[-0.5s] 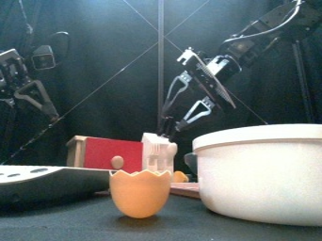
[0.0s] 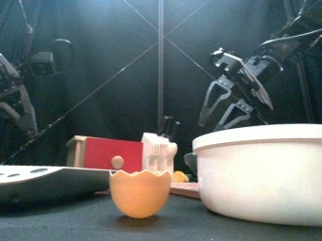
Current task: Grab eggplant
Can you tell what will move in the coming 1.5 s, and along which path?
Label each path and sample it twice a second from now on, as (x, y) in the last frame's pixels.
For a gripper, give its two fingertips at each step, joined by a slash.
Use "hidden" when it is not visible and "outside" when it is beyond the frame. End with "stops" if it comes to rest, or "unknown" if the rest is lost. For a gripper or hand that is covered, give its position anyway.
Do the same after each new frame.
robot's left gripper: (34, 128)/(27, 117) (41, 138)/(28, 129) (41, 154)/(26, 150) (37, 170)/(19, 171)

